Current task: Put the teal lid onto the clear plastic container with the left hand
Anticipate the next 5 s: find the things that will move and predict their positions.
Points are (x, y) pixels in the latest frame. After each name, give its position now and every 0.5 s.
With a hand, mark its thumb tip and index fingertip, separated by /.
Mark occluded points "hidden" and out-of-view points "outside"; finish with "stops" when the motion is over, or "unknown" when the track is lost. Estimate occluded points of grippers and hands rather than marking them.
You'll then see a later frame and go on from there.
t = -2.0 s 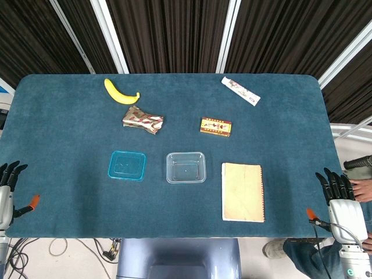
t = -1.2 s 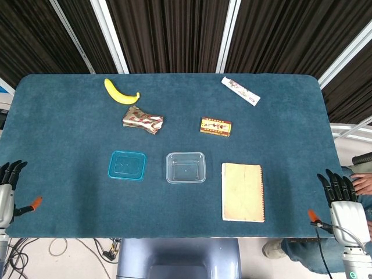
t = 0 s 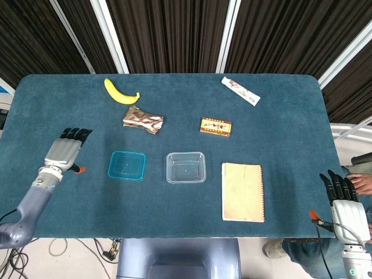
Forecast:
teal plastic lid: (127, 166) (127, 166) (127, 166) (127, 166) (127, 166) (127, 166) (127, 166) (127, 166) (126, 164) (129, 156) (147, 150)
left robot hand: (85, 169)/(92, 130) (110, 174)/(120, 138) (120, 180)/(132, 145) (124, 182)/(137, 148) (127, 183)/(140, 149) (124, 181)/(137, 148) (125, 181)/(137, 148) (125, 181)/(138, 148) (122, 178)/(135, 145) (128, 172)/(138, 137) (146, 167)/(154, 129)

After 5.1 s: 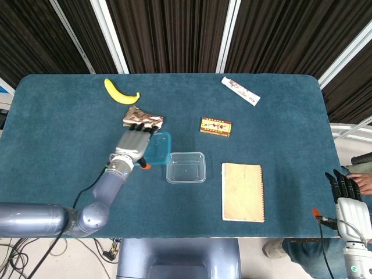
teal plastic lid: (151, 148) (171, 158) (178, 162) (182, 164) (184, 165) (186, 166) stops
left robot hand: (150, 166)/(158, 127) (169, 176)/(179, 138) (177, 178)/(186, 141) (181, 180)/(189, 143) (182, 183)/(191, 145) (184, 184)/(193, 146) stops

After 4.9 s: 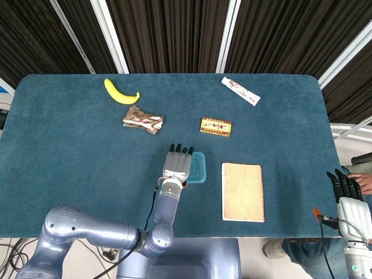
left robot hand: (187, 185)/(192, 148) (187, 184)/(192, 147) (187, 184)/(192, 147) (186, 184)/(191, 146) (186, 184)/(190, 146) (185, 184)/(191, 146) (188, 177)/(195, 141) (187, 149)/(189, 135) (185, 145)/(187, 133) (191, 148)/(195, 137) (197, 151)/(202, 141)

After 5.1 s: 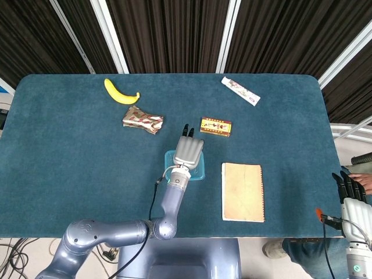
left robot hand: (198, 152)/(203, 142) (198, 152)/(203, 142) (196, 152)/(202, 142) (197, 153)/(202, 143) (197, 153)/(202, 144) (198, 153)/(203, 143) (200, 156)/(207, 146) (198, 170)/(206, 161) (199, 173)/(206, 165) (199, 174)/(206, 166) (200, 176)/(208, 168)

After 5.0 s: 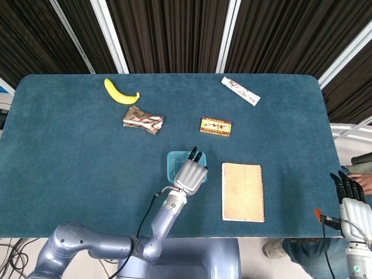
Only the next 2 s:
left robot hand: (200, 176)/(208, 168) (198, 175)/(205, 167) (179, 153)/(185, 134) (100, 164)/(99, 137) (59, 186)/(54, 158)

